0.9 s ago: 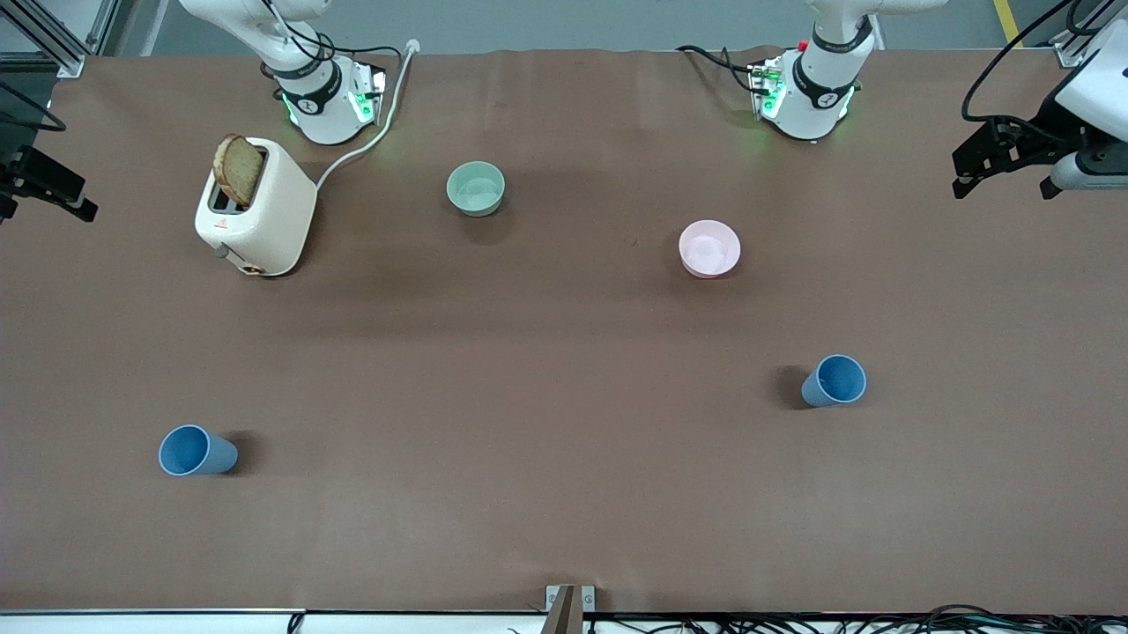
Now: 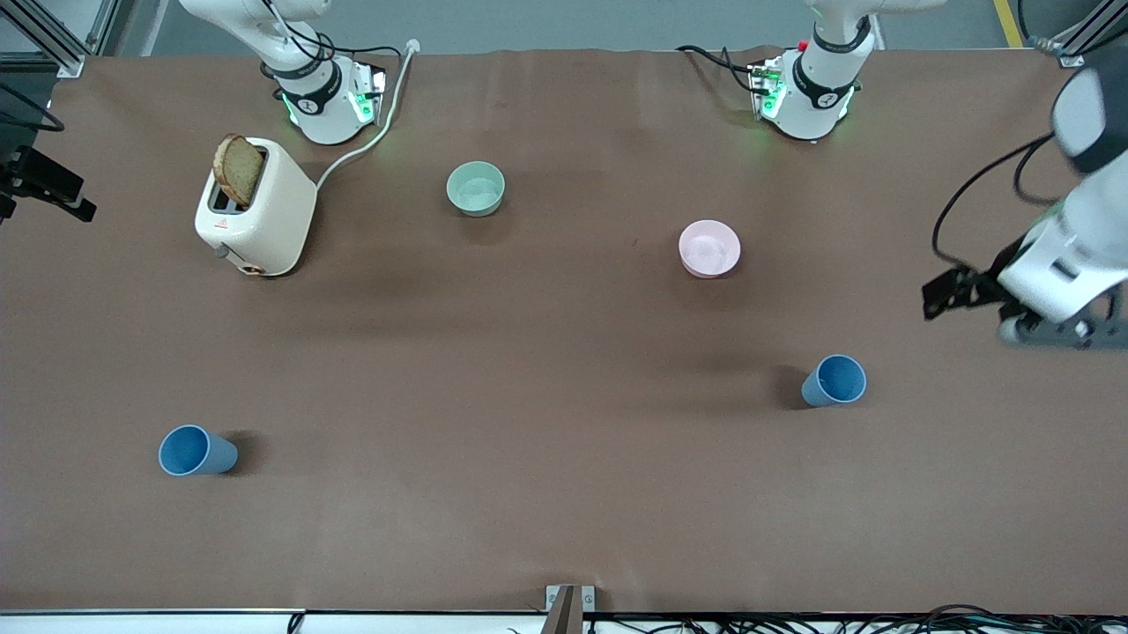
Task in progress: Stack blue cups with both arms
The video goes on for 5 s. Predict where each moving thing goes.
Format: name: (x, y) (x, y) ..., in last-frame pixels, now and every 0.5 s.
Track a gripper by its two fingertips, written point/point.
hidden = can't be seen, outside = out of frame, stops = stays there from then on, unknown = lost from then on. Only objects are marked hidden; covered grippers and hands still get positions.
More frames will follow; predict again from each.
blue cup: (834, 380) (833, 381) (832, 382) (821, 392) (677, 345) (579, 316) (555, 315) (533, 313) stops
blue cup: (196, 451) (196, 451) (196, 451) (196, 451) (196, 451) (202, 440) (217, 411) (251, 376) (446, 296) (519, 301) (527, 302)
robot's left gripper: (929, 316)/(998, 319) (867, 376)/(923, 379) (844, 390)/(879, 391) (843, 395)/(846, 395) (702, 353)/(705, 352) (575, 310)/(577, 309) (547, 315)/(560, 311) (543, 339)/(582, 327) (736, 367)/(794, 345) (884, 315)/(958, 304) (957, 252)/(1037, 248)
robot's right gripper: (16, 212)/(90, 215) (22, 279)/(93, 285) (60, 386)/(120, 389) (115, 435)/(166, 438) (132, 451)/(173, 455) (170, 455)/(173, 455) (156, 440)/(159, 441) (222, 373)/(225, 373) (418, 294)/(421, 295) (494, 294)/(497, 295) (505, 297)/(507, 298)

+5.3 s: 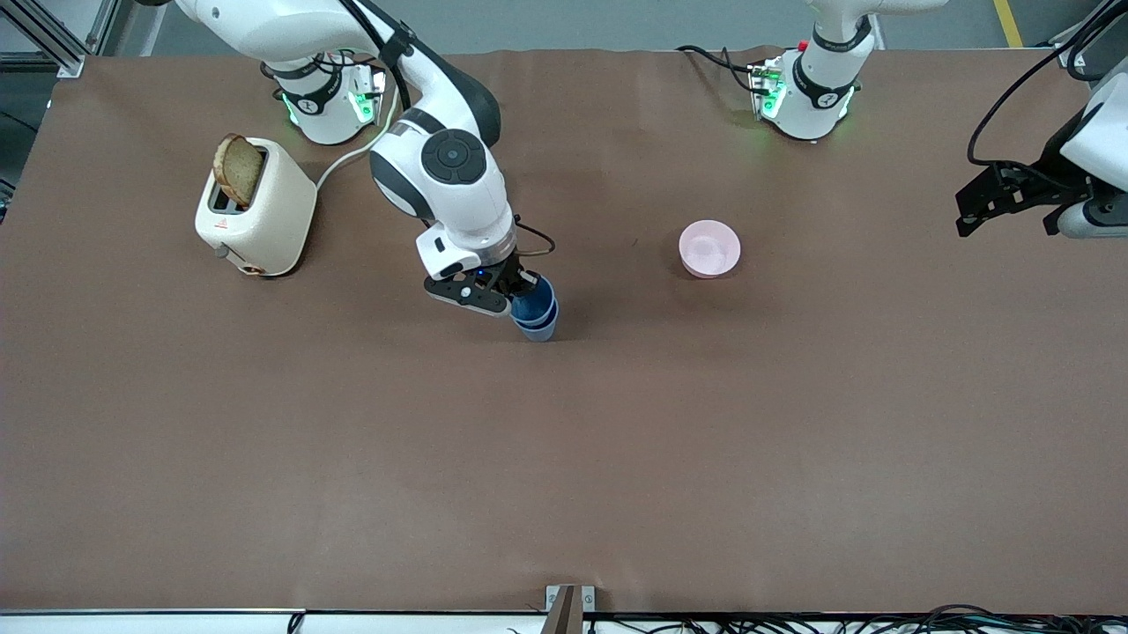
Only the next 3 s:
robot's left gripper: (964, 230)/(1043, 228) (969, 225)/(1047, 223) (951, 224)/(1028, 223) (937, 221)/(1012, 222) stops
robot's right gripper: (506, 296)/(509, 297) (501, 301)/(521, 306) (460, 311)/(510, 323) (304, 327)/(363, 338) (82, 273)/(149, 290) (19, 204)/(89, 218) outside/(52, 226)

